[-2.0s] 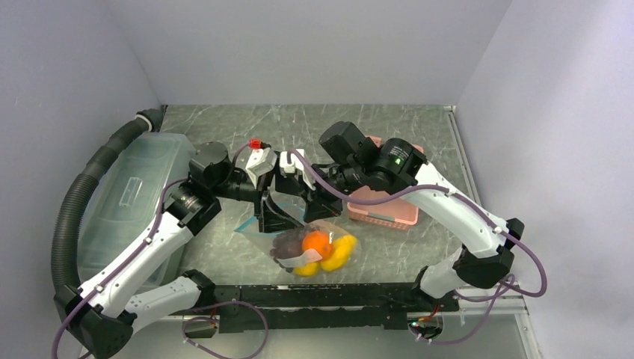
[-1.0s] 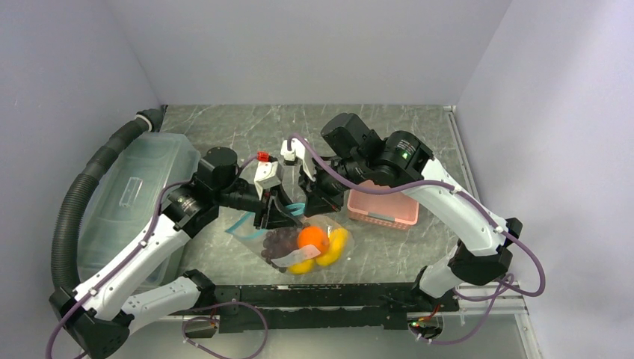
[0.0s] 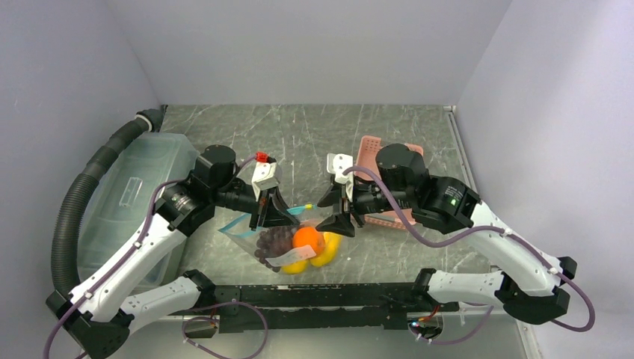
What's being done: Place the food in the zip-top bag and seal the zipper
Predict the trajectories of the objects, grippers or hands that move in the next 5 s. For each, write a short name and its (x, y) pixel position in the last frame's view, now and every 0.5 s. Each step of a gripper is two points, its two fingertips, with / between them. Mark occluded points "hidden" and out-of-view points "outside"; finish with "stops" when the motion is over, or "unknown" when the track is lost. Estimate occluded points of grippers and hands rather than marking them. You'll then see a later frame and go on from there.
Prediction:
clear zip-top bag of fruit: (285, 240) (288, 240) (290, 241) (297, 242) (311, 246) (317, 248) (315, 248) (310, 243) (309, 241) stops
robot's left gripper: (299, 223)/(299, 223) (300, 221)/(300, 221) (300, 221)/(300, 221) (301, 205)/(295, 236) (307, 194)/(303, 226) (313, 188)/(310, 217) (314, 189)/(312, 214) (315, 192)/(312, 212) (313, 198)/(311, 209) (311, 205)/(311, 207) (311, 206)/(311, 206)
robot's right gripper: (317, 227)/(318, 206) (306, 220)/(307, 205) (304, 215)/(304, 215) (307, 219)/(307, 219) (315, 223)/(315, 223) (321, 227)/(321, 227) (319, 227)/(319, 227) (311, 217)/(311, 217) stops

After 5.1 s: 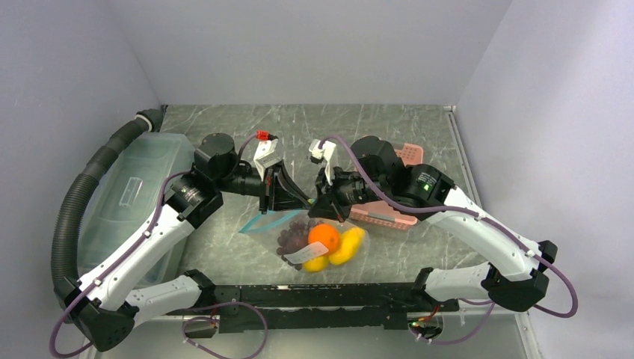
clear zip-top bag of fruit: (308, 238) (316, 235) (324, 230) (333, 225) (348, 216) (360, 208) (364, 201) (363, 194) (358, 189) (356, 190) (343, 206)
robot's left gripper: (311, 205)/(311, 205) (312, 204)/(312, 204) (310, 203)/(310, 203) (307, 205)/(307, 205) (303, 207)/(303, 207) (299, 209)/(299, 209) (297, 212)/(297, 212) (293, 207)/(296, 223) (288, 184)/(297, 212) (285, 171)/(296, 203) (284, 161)/(296, 194)
robot's right gripper: (309, 213)/(309, 213) (315, 209)/(315, 209) (323, 204)/(323, 204) (333, 196)/(333, 196) (348, 180)/(348, 180) (371, 162)/(371, 162) (378, 154)/(378, 154) (379, 145)/(379, 145) (371, 147)/(371, 147) (358, 153)/(358, 153) (338, 170)/(338, 170)

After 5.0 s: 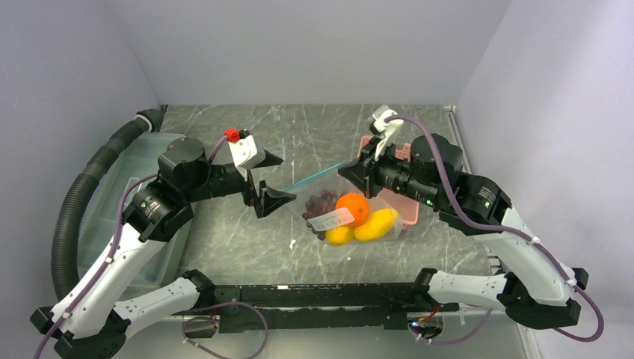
clear zip-top bag of fruit: (344, 205) (334, 216) (324, 219) (321, 210) (321, 210) (319, 210) (303, 192) (289, 163) (276, 147) (270, 148) (286, 167)
robot's left gripper: (283, 161)/(296, 195) (294, 166)/(303, 200) (298, 174)/(305, 207) (297, 180)/(304, 212) (303, 195)/(304, 202) (302, 199)/(302, 199) (292, 179)/(292, 179) (276, 153)/(276, 153) (266, 135)/(266, 135) (258, 135)/(258, 135) (290, 169)/(290, 169)
robot's right gripper: (340, 169)/(340, 169) (324, 183)/(324, 183) (316, 186)/(316, 186) (315, 177)/(315, 177) (313, 178)/(313, 178) (317, 175)/(319, 173) (341, 169)/(353, 156) (347, 190)/(360, 178) (347, 205)/(358, 194) (352, 212)/(363, 199) (350, 213)/(361, 200)

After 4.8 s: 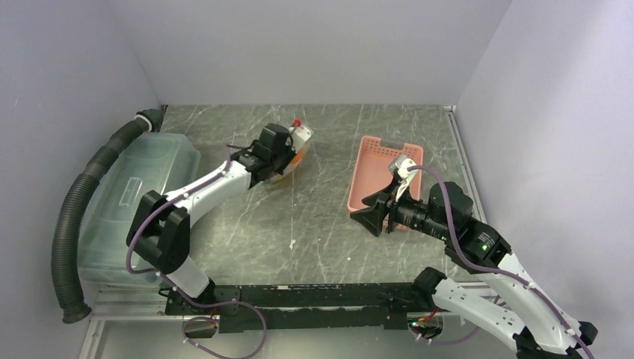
clear zip-top bag of fruit: (283, 161) (292, 180) (298, 189) (300, 189) (300, 187) (299, 187) (299, 206) (299, 212) (299, 207) stops
robot's left gripper: (282, 158)/(282, 158) (295, 180)/(295, 180) (298, 197)/(304, 201) (298, 194)/(313, 207) (296, 177)/(313, 188) (297, 174)/(308, 180) (300, 204)/(309, 210) (301, 191)/(314, 199) (297, 185)/(308, 190) (293, 183)/(302, 186) (295, 175)/(307, 179)

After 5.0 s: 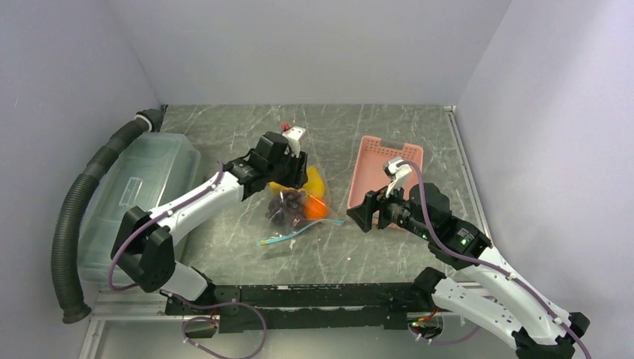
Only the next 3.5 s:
robot's left gripper: (296, 176)/(307, 180) (296, 203)/(306, 207) (297, 185)/(311, 191) (286, 171)/(311, 186) (252, 174)/(279, 184) (229, 173)/(259, 181) stops
robot's right gripper: (348, 210)/(366, 200) (347, 209)/(365, 199) (348, 206)/(369, 196) (361, 192)/(389, 183) (376, 179)/(407, 176) (378, 180)/(407, 178) (383, 182)/(413, 178) (383, 182)/(413, 177)

